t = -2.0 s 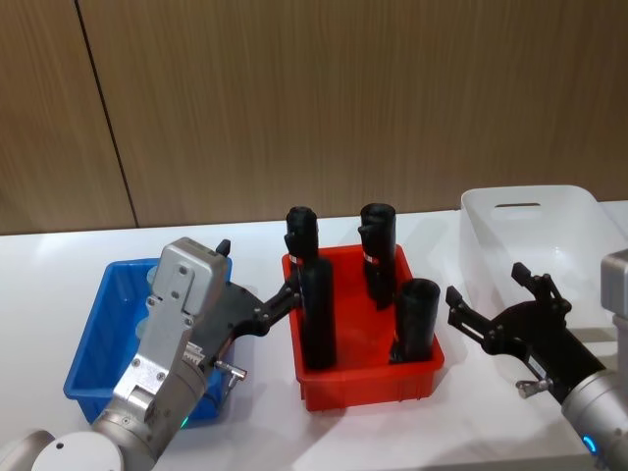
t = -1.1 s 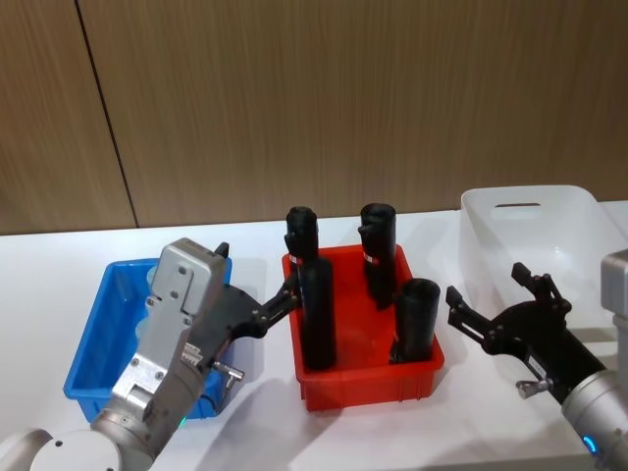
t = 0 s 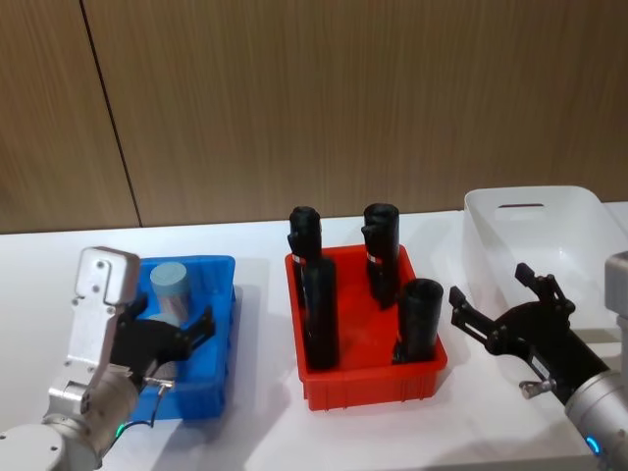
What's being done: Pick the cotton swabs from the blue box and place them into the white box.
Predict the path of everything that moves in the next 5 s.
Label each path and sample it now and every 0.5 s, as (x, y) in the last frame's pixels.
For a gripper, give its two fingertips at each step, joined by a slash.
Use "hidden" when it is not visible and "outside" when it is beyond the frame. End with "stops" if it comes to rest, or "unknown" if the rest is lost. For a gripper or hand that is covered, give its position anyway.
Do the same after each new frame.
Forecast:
cotton swab jar with blue lid: (159, 346) (159, 346) (159, 346) (159, 346) (159, 345) (162, 337) (174, 323) (194, 310) (219, 301) (255, 304) (285, 301)
robot's left gripper: (142, 306)/(203, 317) (124, 329)/(183, 333) (128, 334)/(185, 336) (129, 337)/(185, 339) (136, 337)/(183, 340) (139, 331)/(177, 334) (147, 306)/(185, 315) (170, 287)/(206, 303) (206, 280)/(238, 304) (245, 281)/(270, 311) (278, 275)/(296, 309)

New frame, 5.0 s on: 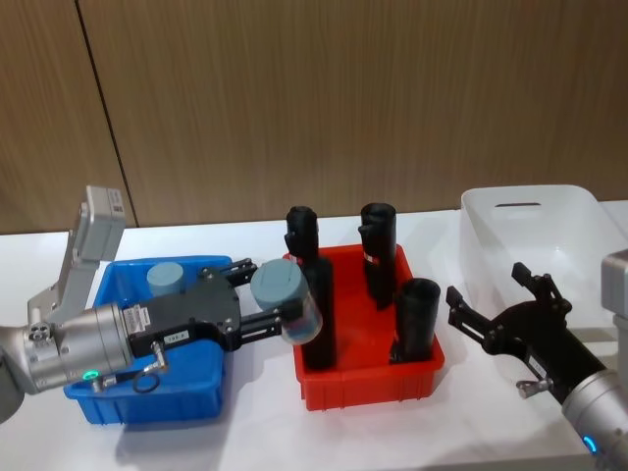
cotton swab jar with blue lid: (286, 301) (291, 296) (296, 290) (298, 287) (298, 287) (298, 287) (301, 287) (302, 286) (298, 286) stops
robot's left gripper: (278, 274)/(297, 309) (288, 263)/(305, 297) (291, 260)/(307, 294) (291, 259)/(308, 293) (292, 258)/(308, 293) (292, 258)/(308, 293) (292, 258)/(308, 293) (292, 258)/(308, 293) (292, 258)/(308, 293) (292, 258)/(308, 293) (288, 253)/(310, 299)
robot's right gripper: (451, 290)/(514, 267) (451, 290)/(514, 267) (439, 293)/(500, 265) (411, 306)/(464, 268) (368, 327)/(412, 276) (337, 332)/(376, 278) (316, 323)/(354, 269) (296, 323)/(332, 267) (275, 324)/(311, 268) (273, 314)/(296, 278) (274, 312)/(298, 276)

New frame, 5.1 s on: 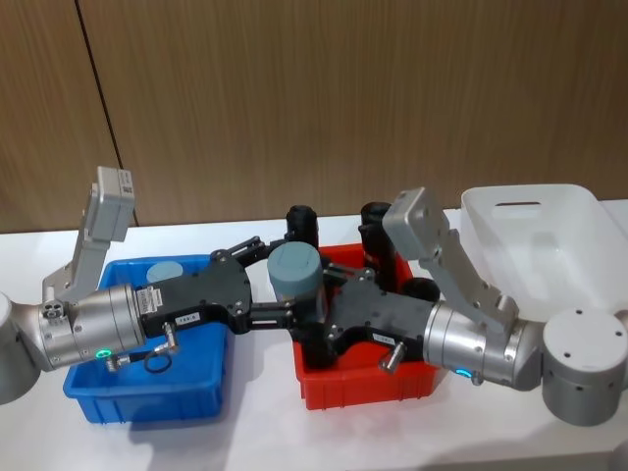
cotton swab jar with blue lid: (297, 283) (342, 274) (427, 250) (478, 252) (505, 272) (532, 292) (542, 307) (547, 320) (549, 328) hidden hidden
robot's left gripper: (287, 251)/(311, 302) (287, 251)/(311, 302) (287, 251)/(311, 302) (287, 251)/(311, 302) (287, 251)/(311, 302) (287, 251)/(311, 302) (287, 251)/(312, 302) (286, 253)/(320, 301) (282, 254)/(323, 298) (273, 254)/(320, 295) (259, 253)/(313, 290)
robot's right gripper: (277, 311)/(300, 275) (317, 298)/(342, 264) (401, 269)/(429, 240) (467, 241)/(500, 218) (521, 224)/(557, 210) (532, 230)/(570, 219) (526, 230)/(581, 216) (509, 242)/(565, 226) (487, 259)/(544, 241) (466, 276)/(526, 255) (452, 288)/(515, 265)

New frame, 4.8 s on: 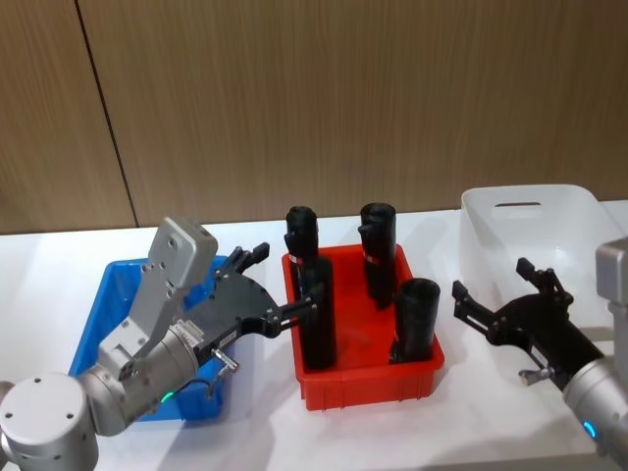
black roll of trash bags: (415, 323) (415, 323) (415, 323) (415, 323) (415, 323) (415, 323) (415, 323) (415, 322) (419, 314) (432, 282) (446, 249)
robot's left gripper: (265, 254)/(317, 292) (250, 252)/(307, 287) (231, 251)/(294, 281) (226, 251)/(290, 280) stops
robot's right gripper: (457, 284)/(519, 262) (451, 290)/(514, 267) (451, 290)/(514, 267) (451, 290)/(514, 267) (447, 294)/(509, 270) (424, 313)/(479, 283) (405, 318)/(455, 286) (397, 311)/(445, 281) (398, 305)/(432, 284) (403, 294)/(425, 280) (422, 237)/(442, 226)

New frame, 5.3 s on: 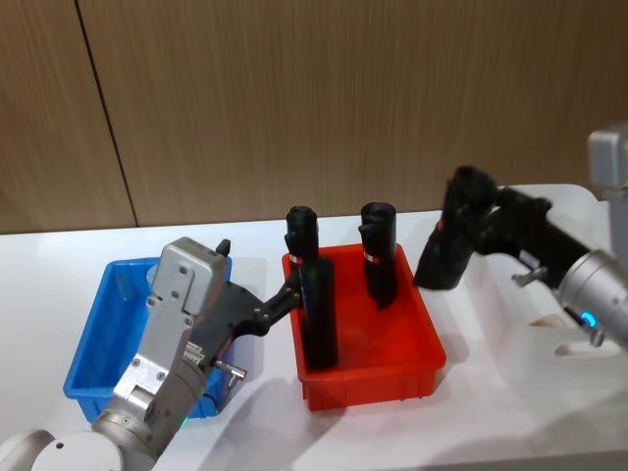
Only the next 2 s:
black roll of trash bags: (454, 230) (497, 250) (541, 270) (575, 287) (577, 288)
robot's right gripper: (453, 196)/(473, 186) (522, 154)/(544, 145) (562, 178)/(585, 171) (561, 200)/(608, 189) (557, 203)/(618, 189)

